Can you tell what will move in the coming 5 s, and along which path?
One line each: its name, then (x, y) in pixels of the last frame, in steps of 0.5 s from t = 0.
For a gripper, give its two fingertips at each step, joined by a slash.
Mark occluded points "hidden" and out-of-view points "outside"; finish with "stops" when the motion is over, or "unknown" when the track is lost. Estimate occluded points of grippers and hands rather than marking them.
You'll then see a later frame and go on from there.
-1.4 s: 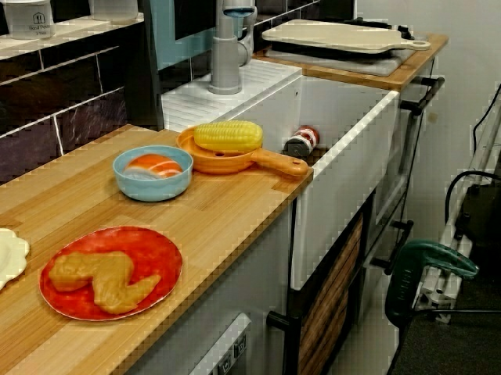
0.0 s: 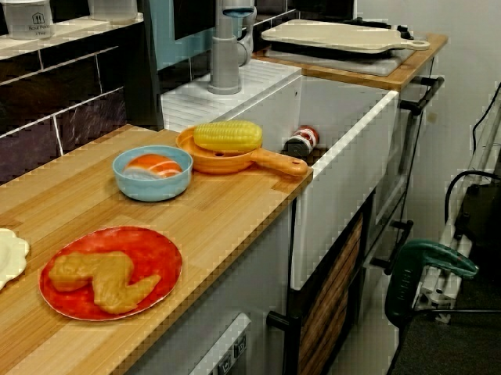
black robot gripper: outside outside (247, 45)/(274, 40) (245, 58)/(271, 52) (241, 80)/(265, 73) (235, 99)/(260, 91) (228, 116)/(255, 107) (223, 129)/(250, 120) (223, 132)/(250, 121) (224, 135)/(249, 122) (220, 139)/(245, 124)

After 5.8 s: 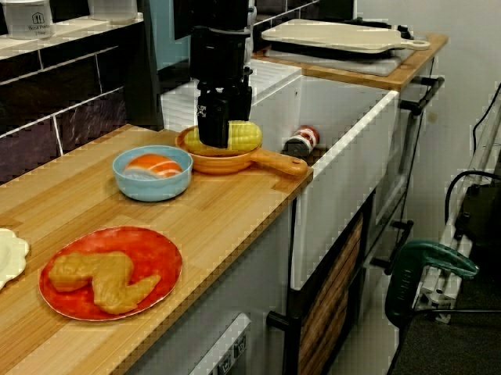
yellow corn cob: (223, 138) (215, 115) (191, 109) (143, 129) (95, 149) (59, 168) (74, 179) (88, 190) stops
black robot gripper: (213, 146)/(236, 130) (205, 124)/(230, 107) (181, 119)/(207, 101) (133, 139)/(160, 119) (85, 159)/(113, 138) (47, 176)/(77, 153) (53, 179)/(83, 157) (59, 183)/(90, 161) (79, 161)/(112, 142) (100, 138)/(136, 121) (116, 134)/(151, 118)

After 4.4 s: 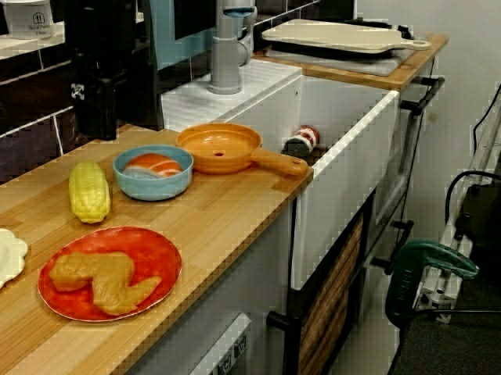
black robot gripper: (97, 138)/(133, 122) (113, 135)/(148, 119) (129, 132)/(164, 115) (135, 135)/(171, 120) (136, 144)/(173, 129) (139, 155)/(174, 139) (141, 166)/(175, 148) (134, 163)/(168, 145) (129, 163)/(163, 144) (128, 165)/(160, 147) (127, 168)/(160, 150)

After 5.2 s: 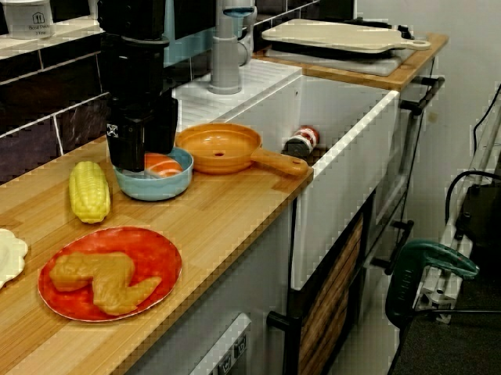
salmon sushi piece: (153, 170) (153, 170) (152, 170) (150, 171) (143, 162) (140, 151) (153, 139) (163, 118) (185, 116) (210, 119) (227, 124)
black robot gripper: (127, 170)/(160, 152) (130, 175)/(163, 156) (134, 178)/(165, 160) (138, 178)/(165, 161) (132, 165)/(158, 149) (128, 152)/(154, 136) (140, 140)/(165, 124) (151, 118)/(176, 103) (173, 116)/(198, 101) (199, 118)/(224, 104) (214, 120)/(239, 106)

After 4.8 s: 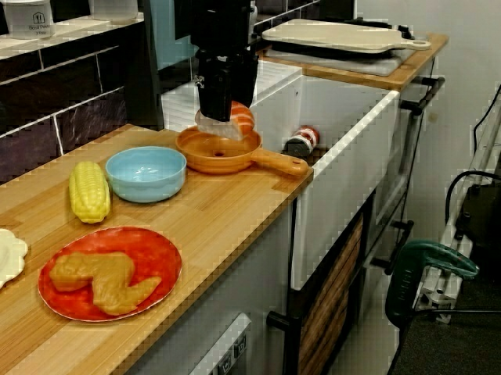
salmon sushi piece: (225, 121) (230, 129) (234, 137) stops
black robot gripper: (214, 120)/(239, 105) (214, 120)/(240, 106) (214, 121)/(242, 106) (205, 122)/(235, 107) (190, 126)/(220, 112) (175, 135)/(203, 120) (167, 144)/(187, 126) (167, 153)/(171, 132) (167, 161)/(165, 138) (168, 168)/(161, 145) (169, 176)/(158, 152)

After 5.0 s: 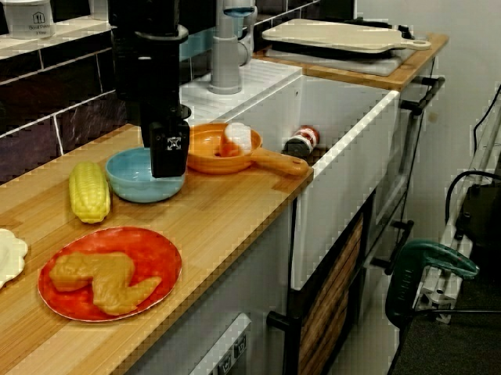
black robot gripper: (169, 176)/(158, 152) (173, 181)/(160, 156) (176, 187)/(163, 161) (163, 180)/(164, 157) (139, 165)/(165, 147) (117, 152)/(165, 140) (110, 153)/(163, 144) (102, 153)/(160, 148) (86, 153)/(147, 150) (68, 152)/(131, 152) (57, 152)/(122, 152)

